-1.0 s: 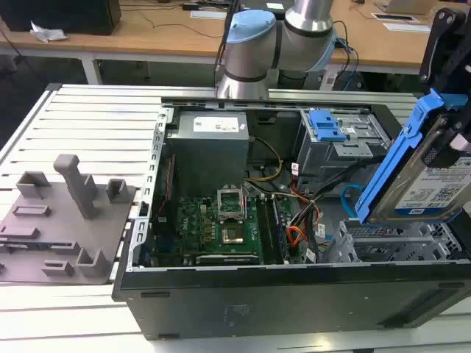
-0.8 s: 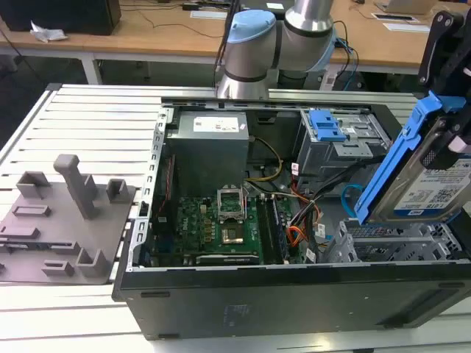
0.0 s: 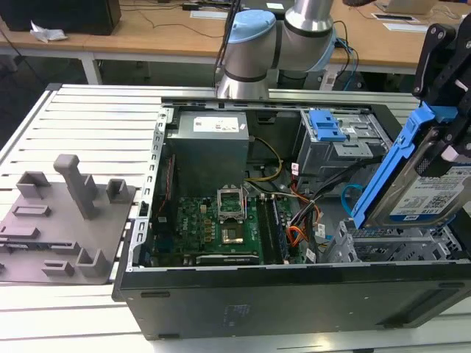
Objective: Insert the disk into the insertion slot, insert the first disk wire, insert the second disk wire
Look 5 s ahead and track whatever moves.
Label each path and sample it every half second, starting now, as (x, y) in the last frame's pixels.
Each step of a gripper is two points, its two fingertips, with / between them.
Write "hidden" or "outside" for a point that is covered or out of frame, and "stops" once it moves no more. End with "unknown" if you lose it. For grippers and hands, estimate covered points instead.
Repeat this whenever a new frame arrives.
hard disk in blue caddy: (432, 171) (428, 177) (425, 182) (421, 188) (417, 193) (415, 195) (415, 195) (416, 194) (420, 187) (422, 184) (425, 180)
gripper: (415, 149)/(429, 169) (410, 156)/(423, 176) (407, 161)/(420, 181) (403, 166)/(416, 186) (400, 171)/(412, 191) (398, 174)/(410, 194) (397, 175)/(409, 195) (401, 170)/(413, 189) (403, 166)/(415, 186) (405, 163)/(417, 182) (409, 159)/(421, 177)

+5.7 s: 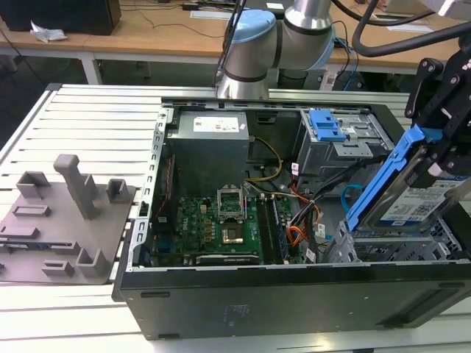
hard disk in blue caddy: (425, 182) (420, 188) (414, 194) (409, 200) (404, 205) (400, 209) (392, 222) (369, 254) stops
gripper: (406, 162)/(418, 180) (403, 166)/(414, 184) (396, 174)/(407, 192) (392, 181)/(402, 198) (388, 185)/(398, 203) (386, 188)/(396, 206) (386, 187)/(396, 207) (385, 184)/(399, 210) (386, 188)/(396, 207) (389, 196)/(391, 200) (390, 198)/(390, 198)

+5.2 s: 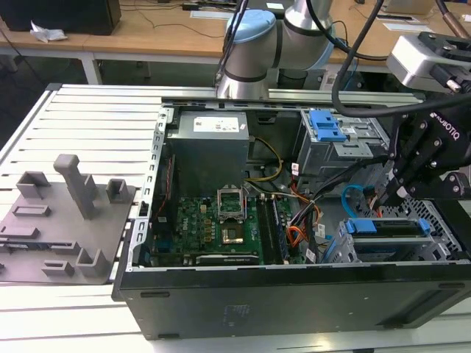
gripper: (391, 198)/(391, 198) (395, 199)/(395, 199) (401, 201)/(401, 202) (399, 205)/(399, 205) (396, 208)/(397, 209) (394, 211)/(394, 212) (394, 212)/(394, 212) (394, 212)/(394, 212) (394, 212)/(394, 212) (391, 207)/(397, 217) (392, 206)/(399, 219)

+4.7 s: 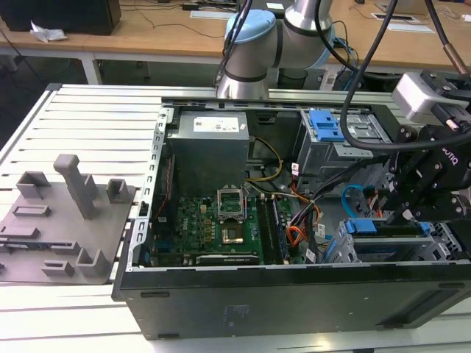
gripper: (391, 206)/(397, 219) (397, 206)/(404, 219) (403, 206)/(410, 218) (407, 204)/(414, 217) (408, 202)/(416, 215) (405, 197)/(412, 209) (401, 190)/(408, 202) (397, 184)/(404, 195) (395, 181)/(401, 192) (393, 182)/(400, 193) (391, 183)/(398, 194)

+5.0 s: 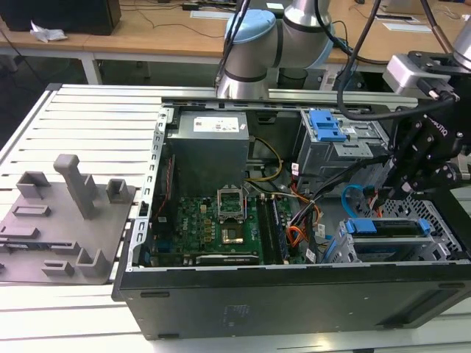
multicolored power wire with black connector: (381, 198) (381, 198) (381, 198) (381, 198) (381, 198) (380, 198) (381, 200) (382, 202) (384, 206) (387, 209) (389, 211)
gripper: (391, 183)/(398, 194) (391, 182)/(397, 193) (388, 183)/(394, 194) (386, 184)/(392, 195) (386, 184)/(392, 195) (388, 188)/(390, 192) (388, 189)/(390, 192) (392, 195)/(394, 199) (395, 201)/(398, 205) (398, 207)/(401, 211) (402, 208)/(404, 212)

